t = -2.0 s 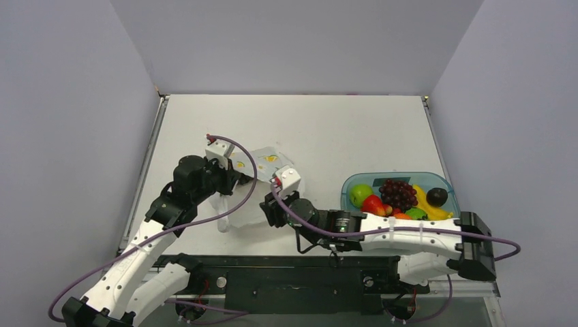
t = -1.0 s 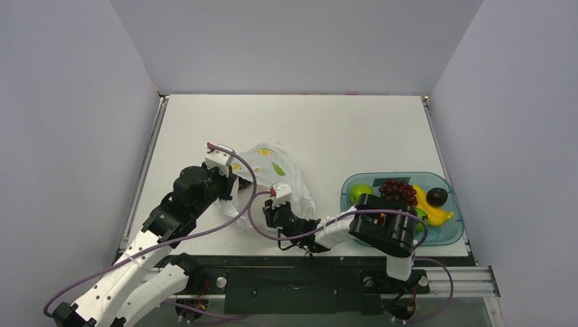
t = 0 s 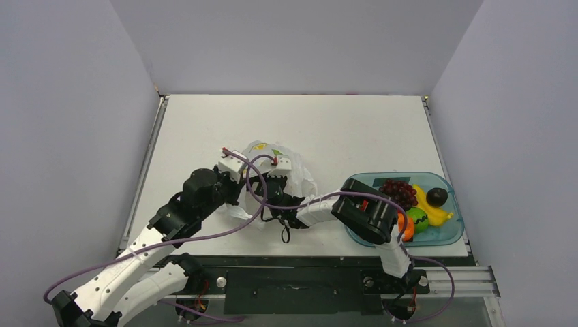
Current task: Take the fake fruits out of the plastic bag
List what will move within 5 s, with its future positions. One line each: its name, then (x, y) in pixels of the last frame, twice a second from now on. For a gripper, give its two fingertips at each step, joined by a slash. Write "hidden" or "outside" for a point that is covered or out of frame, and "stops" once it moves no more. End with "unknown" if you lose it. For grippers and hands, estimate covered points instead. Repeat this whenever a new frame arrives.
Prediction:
white plastic bag with lemon print: (269, 183) (270, 183) (267, 183) (266, 183) (266, 184) (267, 191) (267, 193) (268, 195) stops
yellow lemon: hidden hidden (269, 193) (268, 193) hidden hidden hidden hidden (268, 198) (274, 209) (279, 214)
green pear: hidden hidden (262, 177) (264, 175) hidden hidden hidden hidden hidden hidden (277, 189)
robot's left gripper: (245, 179)/(245, 179) (273, 184)/(273, 184) (253, 217)/(253, 217) (231, 196)/(231, 196) (221, 195)/(226, 195) (228, 196)/(236, 194) (239, 217)/(248, 213) (242, 234)/(242, 234) (240, 229)/(240, 229) (237, 216)/(237, 216) (236, 214)/(236, 214)
robot's right gripper: (246, 172)/(266, 174) (256, 168)/(272, 171) (261, 172)/(275, 173) (255, 180)/(272, 179) (260, 198)/(277, 192) (261, 196)/(276, 191) (261, 195)/(276, 190) (260, 196)/(275, 191) (252, 198)/(266, 192) (267, 209)/(279, 200) (272, 236)/(281, 225)

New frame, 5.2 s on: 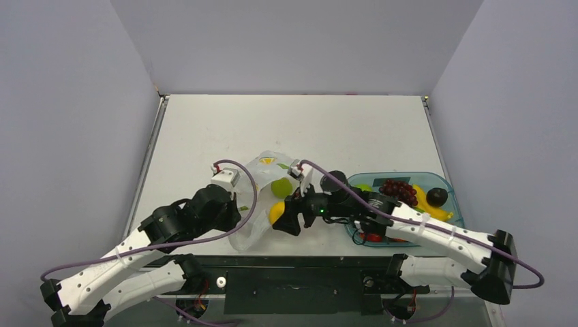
yellow lemon: (281, 214) (359, 170) (363, 191) (362, 213) (360, 214) (361, 214) (361, 214) (361, 214) (361, 214) hidden hidden
robot's right gripper: (274, 224)/(283, 213) (344, 167)/(360, 165) (353, 188)/(369, 194) (352, 206)/(368, 215) (355, 194)/(377, 204) (314, 196)/(334, 192) (277, 222)/(287, 213) (279, 199)/(287, 196) (271, 187)/(285, 183) (265, 181)/(282, 178) (269, 178)/(280, 176)

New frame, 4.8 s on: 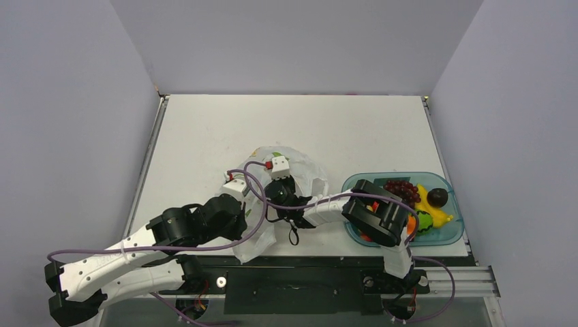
green pear: hidden hidden hidden (282, 213) (308, 210) (349, 184) hidden hidden (401, 200) (409, 202) (409, 202)
robot's right gripper: (269, 178)/(280, 176) (270, 184)/(280, 181) (270, 204)/(280, 198) (276, 212)/(284, 205) (304, 209)/(312, 200) (345, 180)/(357, 177) (397, 171)/(408, 179) (399, 187)/(409, 197) (401, 172)/(419, 189) (324, 183)/(343, 180) (279, 210)/(285, 207)

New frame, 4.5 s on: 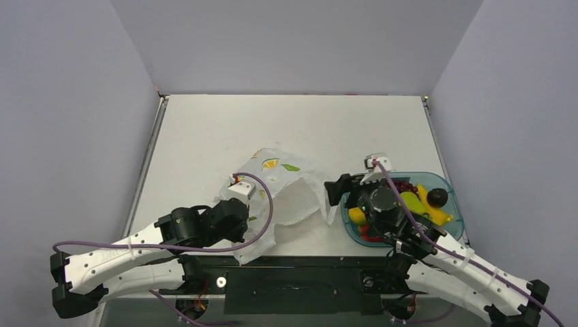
white plastic bag with lemon print: (276, 197) (285, 195) (294, 193) (285, 199) (278, 203) (278, 203) (278, 203) (284, 202) (286, 200) (288, 196) (286, 193)
robot's left gripper: (246, 227)/(246, 227) (247, 227)/(247, 227) (299, 198)/(299, 198) (245, 242)/(245, 242) (223, 218)/(237, 220) (212, 207)/(233, 204) (229, 207)/(240, 202) (251, 207)/(257, 204) (233, 202)/(243, 198) (241, 203)/(248, 200) (247, 202)/(254, 199)
robot's right gripper: (326, 182)/(345, 180) (279, 210)/(285, 206) (280, 195)/(288, 194) (267, 206)/(283, 199) (260, 203)/(276, 197) (259, 206)/(274, 199) (255, 209)/(270, 201) (254, 208)/(270, 200) (268, 194)/(285, 190) (261, 187)/(278, 186) (261, 189)/(268, 188)

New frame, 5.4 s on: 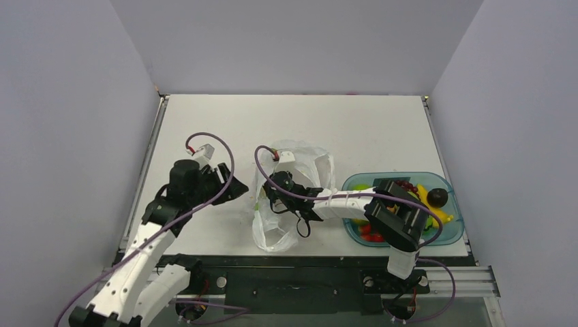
white plastic bag with lemon print: (290, 191) (285, 187) (281, 186) (279, 192) stops
black grape bunch: hidden (262, 186) (274, 194) (281, 195) (282, 196) (299, 189) (315, 182) (363, 176) (389, 187) (390, 190) (391, 192)
robot's left gripper: (236, 191)/(246, 188) (257, 213)/(263, 211) (233, 214)/(233, 214) (237, 220)/(237, 220) (237, 217)/(237, 217) (231, 212)/(231, 212) stops
robot's right gripper: (266, 183)/(267, 183) (260, 177)/(261, 177) (278, 179)/(279, 179) (274, 178)/(275, 178) (276, 180)/(276, 180) (293, 172)/(294, 172) (315, 165)/(316, 165) (374, 157)/(374, 157) (409, 170)/(409, 170) (394, 180)/(396, 181) (386, 183)/(398, 191)

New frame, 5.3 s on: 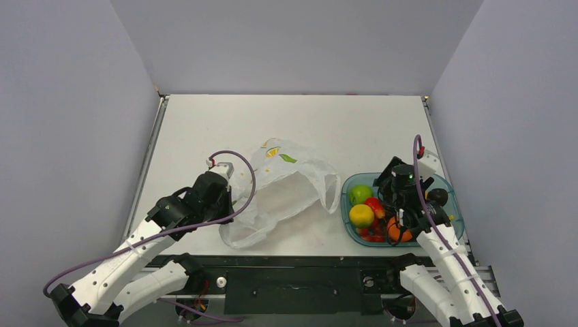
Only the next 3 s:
white plastic bag with lemon print: (278, 191) (278, 191) (279, 191) (271, 168) (246, 148) (226, 132) (210, 117)
robot's left gripper: (233, 214)/(233, 214) (234, 214)/(234, 214) (235, 218)/(235, 218) (212, 154)/(212, 154) (173, 117)/(185, 115) (150, 130)/(165, 124) (142, 138)/(172, 134)
robot's right gripper: (383, 176)/(401, 186) (344, 176)/(366, 178) (325, 196)/(345, 193) (326, 194)/(346, 191) (334, 192)/(354, 190) (343, 188)/(364, 187) (396, 163)/(421, 167)

